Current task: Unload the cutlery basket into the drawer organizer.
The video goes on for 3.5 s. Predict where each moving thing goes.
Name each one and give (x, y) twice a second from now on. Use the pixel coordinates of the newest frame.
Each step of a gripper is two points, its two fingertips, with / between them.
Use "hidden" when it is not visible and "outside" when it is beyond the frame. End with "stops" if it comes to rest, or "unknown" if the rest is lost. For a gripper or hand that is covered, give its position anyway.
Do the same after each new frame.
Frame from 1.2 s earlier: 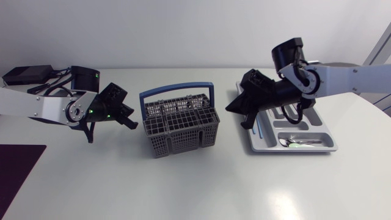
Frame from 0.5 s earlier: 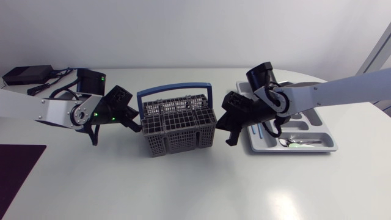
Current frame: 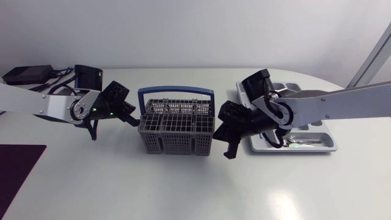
robot's left gripper: (137, 112)/(138, 113) (136, 113)/(137, 114) (121, 108)/(122, 108) (94, 99)/(113, 109) (62, 99)/(92, 108) (51, 112)/(84, 117) (50, 128)/(84, 131) (52, 138)/(86, 140)
robot's right gripper: (211, 139)/(211, 139) (211, 135)/(211, 135) (229, 118)/(229, 117) (260, 106)/(281, 86) (298, 89)/(334, 77) (337, 100)/(383, 98) (322, 120)/(363, 119) (307, 135)/(343, 135)

